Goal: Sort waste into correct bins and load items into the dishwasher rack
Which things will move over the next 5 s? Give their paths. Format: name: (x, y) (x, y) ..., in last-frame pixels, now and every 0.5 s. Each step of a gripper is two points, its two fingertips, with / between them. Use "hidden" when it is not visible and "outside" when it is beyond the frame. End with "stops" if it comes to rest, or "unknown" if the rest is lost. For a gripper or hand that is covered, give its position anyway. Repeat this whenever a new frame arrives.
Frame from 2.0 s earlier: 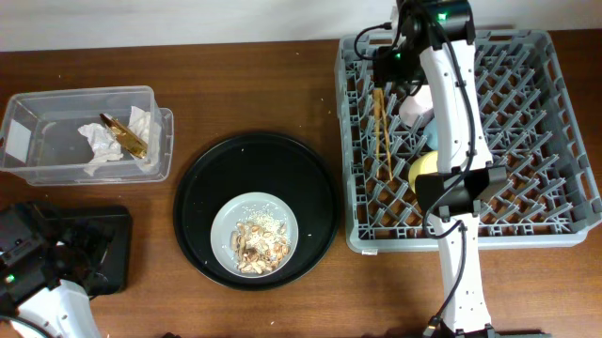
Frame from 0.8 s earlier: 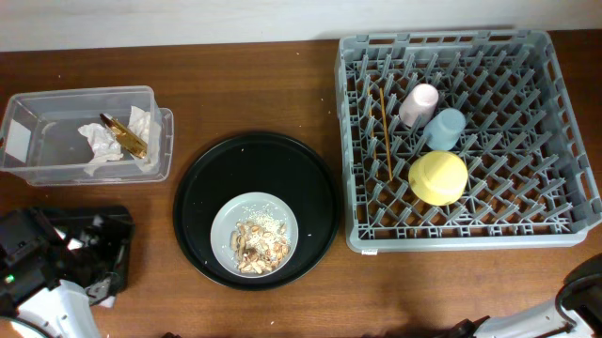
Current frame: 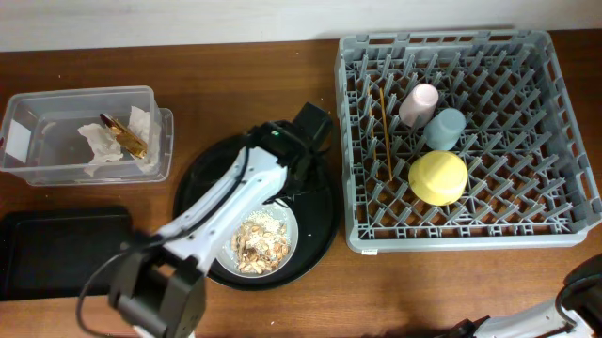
pale grey plate: (254, 235) (254, 235) (251, 237) (216, 225) (138, 189) (90, 208) (52, 211) (68, 215) (179, 211) (268, 207) (268, 207)
beige food scraps: (260, 244) (260, 244) (257, 246) (223, 234) (148, 198) (90, 228) (80, 256) stops
left gripper: (286, 200)/(303, 192) (287, 216)/(306, 210) (285, 227)/(307, 223) (249, 215)/(271, 211) (170, 177)/(189, 173) (97, 174)/(92, 183) (35, 187)/(26, 200) (47, 192)/(36, 206) (141, 174)/(123, 189) (178, 164)/(155, 183) (102, 174)/(81, 199)

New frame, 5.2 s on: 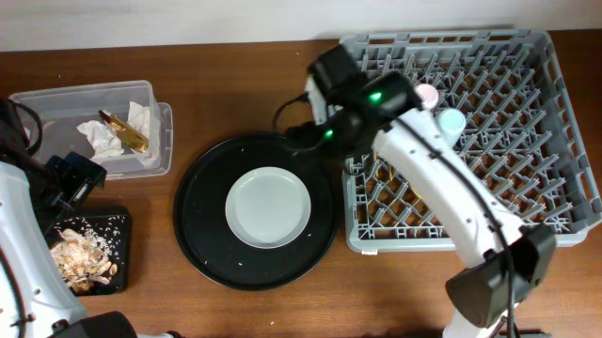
pale grey plate: (268, 207) (291, 181) (375, 81) (385, 63) (375, 64) (366, 66) stops
left gripper: (102, 174)/(81, 199) (102, 174)/(81, 199) (102, 174)/(81, 199) (102, 174)/(81, 199) (102, 174)/(81, 199) (102, 174)/(81, 199) (110, 168)/(108, 191) (120, 161)/(142, 180) (130, 154)/(177, 169) (139, 185)/(194, 194) (146, 219)/(204, 221)
right gripper: (289, 134)/(299, 158) (309, 175)/(330, 171) (389, 88)/(402, 92) (420, 105)/(442, 111) (439, 148)/(474, 155) (458, 190)/(506, 200) (452, 202)/(504, 206) (440, 205)/(494, 204) (428, 208)/(484, 201) stops

